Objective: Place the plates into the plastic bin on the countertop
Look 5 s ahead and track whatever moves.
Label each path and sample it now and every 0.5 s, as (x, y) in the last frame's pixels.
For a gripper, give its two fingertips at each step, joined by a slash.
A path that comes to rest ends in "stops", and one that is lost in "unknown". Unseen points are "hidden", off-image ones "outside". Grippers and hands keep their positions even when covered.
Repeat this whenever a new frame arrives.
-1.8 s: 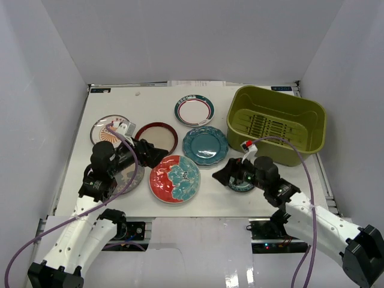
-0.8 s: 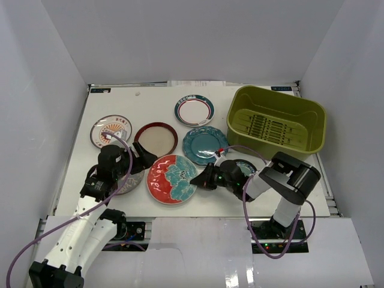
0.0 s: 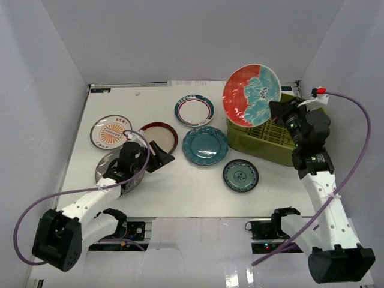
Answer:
red and teal floral plate: (251, 95) (269, 114) (261, 126) stops
teal scalloped plate: (205, 145) (205, 145) (205, 145) (208, 144) (200, 154) (190, 158) (193, 154) (199, 154) (200, 151) (247, 110) (265, 111)
robot's left gripper: (165, 162)/(174, 158) (173, 162)/(185, 155) (185, 151)/(195, 145) (189, 148)/(191, 147) (182, 154)/(183, 153) (171, 156)/(172, 155) (173, 147)/(174, 147) (178, 145)/(179, 144) (176, 139)/(184, 138) (154, 137)/(171, 141) (145, 157)/(164, 162)
robot's right gripper: (270, 102)/(271, 102) (285, 117)/(286, 118) (277, 123)/(284, 129) (273, 119)/(286, 129) (261, 126)/(275, 133) (233, 126)/(246, 128) (223, 130)/(234, 125) (213, 151)/(219, 145) (214, 149)/(215, 148) (258, 109)/(259, 110) (278, 122)/(280, 124)

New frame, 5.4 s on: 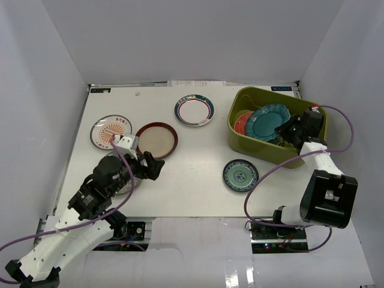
maroon-rimmed beige plate: (156, 141) (156, 141) (156, 141) (156, 141) (157, 142) (162, 138) (206, 121) (270, 110) (266, 128) (268, 130) (268, 130)
robot's left gripper: (145, 155)/(164, 160) (146, 155)/(165, 160) (141, 153)/(161, 156) (135, 146)/(155, 148) (136, 145)/(156, 148) (135, 144)/(155, 147) (136, 144)/(156, 148) (138, 145)/(157, 150) (139, 145)/(158, 150) (139, 145)/(158, 150) (121, 143)/(141, 141)
robot's right gripper: (276, 129)/(278, 131) (279, 120)/(293, 131) (232, 117)/(248, 120) (187, 145)/(195, 146) (172, 140)/(178, 142) (183, 146)/(183, 146) (230, 101)/(230, 101) (290, 118)/(290, 118) (285, 130)/(286, 132) (278, 114)/(291, 124) (174, 154)/(181, 152)

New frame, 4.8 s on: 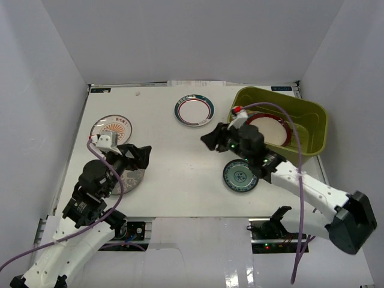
grey reindeer plate: (120, 172) (119, 172) (126, 167) (202, 131) (271, 102) (267, 124) (268, 128) stops
orange sunburst plate: (111, 132) (111, 132) (111, 132) (111, 132) (111, 132) (111, 132) (111, 132) (111, 132) (112, 131) (122, 121) (138, 110)
robot's left gripper: (130, 143)/(150, 145) (115, 143)/(135, 138) (116, 143)/(136, 139) (115, 143)/(135, 139) (123, 144)/(141, 142) (143, 148)/(160, 145) (146, 152)/(161, 143) (115, 153)/(122, 138) (106, 153)/(109, 141) (107, 139)/(107, 139) (125, 121)/(125, 121)
robot's right gripper: (202, 137)/(209, 136) (148, 167)/(156, 166) (138, 171)/(138, 171) (186, 143)/(186, 143) (289, 112)/(289, 112) (284, 130)/(284, 131) (282, 122)/(296, 134) (240, 120)/(251, 121) (213, 161)/(219, 158) (241, 175)/(257, 181) (250, 179)/(261, 187)

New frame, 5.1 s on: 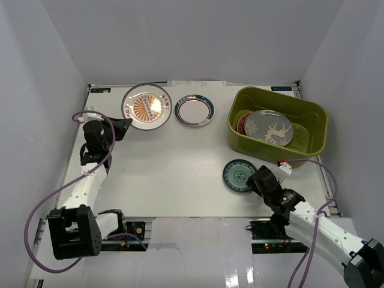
orange sunburst plate: (146, 107) (191, 101) (237, 98) (269, 118) (277, 129) (273, 128) stops
small blue patterned plate: (241, 176) (233, 168) (263, 123) (288, 103) (295, 104) (286, 121) (272, 130) (270, 128) (270, 128) hidden hidden
white plate with green and red rim: (194, 110) (194, 110) (194, 110) (194, 110) (194, 110) (194, 110) (194, 110) (194, 111) (193, 114) (193, 116) (232, 108)
robot's left gripper: (130, 120)/(130, 120) (168, 107)/(168, 107) (212, 97)/(212, 97) (255, 115)/(255, 115) (251, 121)/(264, 120) (235, 96)/(251, 95) (163, 116)/(175, 107) (178, 114)/(179, 112) (170, 114)/(170, 114) (169, 119)/(169, 119) (173, 127)/(174, 126)
robot's right gripper: (249, 179)/(258, 185) (244, 176)/(244, 176) (290, 130)/(290, 130) (304, 110)/(304, 110) (316, 108)/(316, 108) (297, 129)/(297, 129) (285, 123)/(300, 136) (273, 119)/(286, 128) (236, 125)/(251, 127) (213, 130)/(226, 127) (217, 122)/(218, 122)

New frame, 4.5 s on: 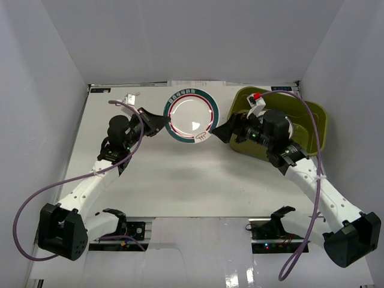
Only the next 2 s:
white plate with green and red rim: (191, 116) (231, 108) (270, 101) (275, 119) (271, 125)
robot's left gripper: (169, 117)/(169, 117) (173, 126)/(174, 126) (147, 131)/(163, 132) (140, 148)/(158, 149) (144, 139)/(161, 142)
robot's right gripper: (213, 130)/(226, 127) (217, 123)/(218, 123) (280, 108)/(280, 108) (285, 125)/(296, 139) (292, 111)/(304, 123)

